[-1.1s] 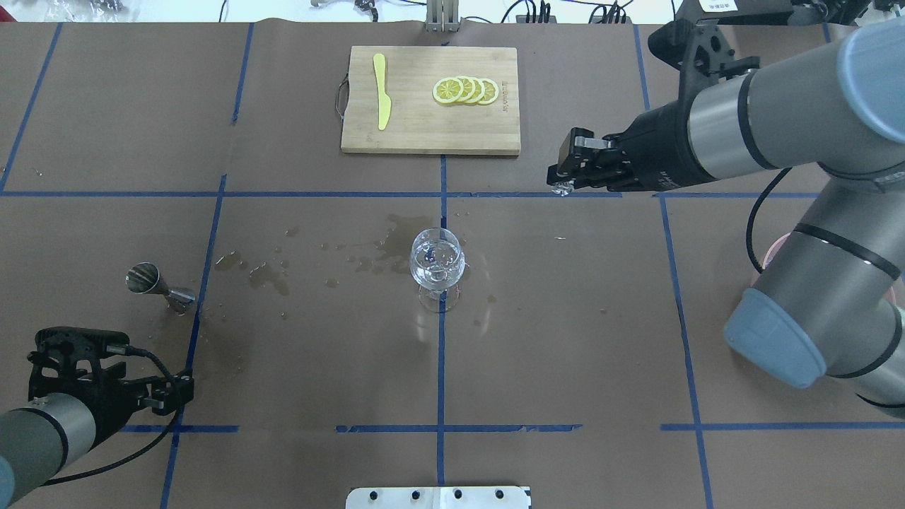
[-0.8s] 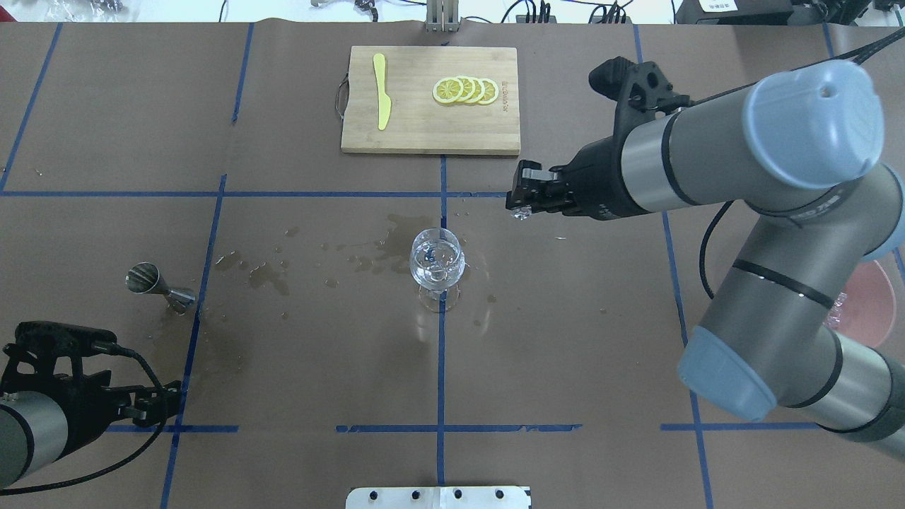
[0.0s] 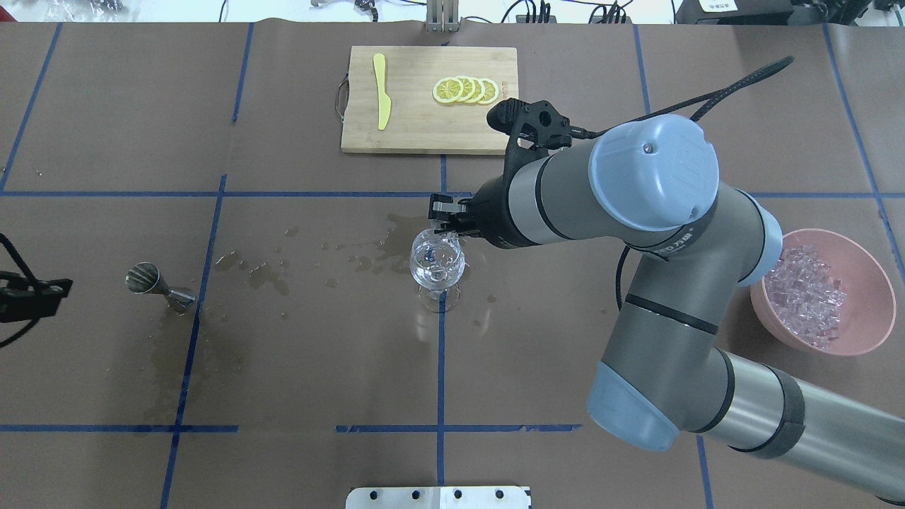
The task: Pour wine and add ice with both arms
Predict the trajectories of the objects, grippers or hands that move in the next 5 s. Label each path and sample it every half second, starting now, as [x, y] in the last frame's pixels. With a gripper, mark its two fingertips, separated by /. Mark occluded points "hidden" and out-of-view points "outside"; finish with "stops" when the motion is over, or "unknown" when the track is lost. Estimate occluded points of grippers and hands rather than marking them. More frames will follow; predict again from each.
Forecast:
clear ice cube: [440, 232] [433, 244] [429, 249] [436, 261] stops
robot's left gripper: outside/[61, 285] outside outside outside outside outside outside outside outside outside outside
robot's right gripper: [439, 226]/[452, 229] [434, 237]/[447, 240] [422, 238]/[442, 242] [405, 221]/[462, 233] [456, 161]/[519, 181] [590, 84]/[652, 107] [728, 92]/[795, 95] [891, 136]/outside outside outside outside

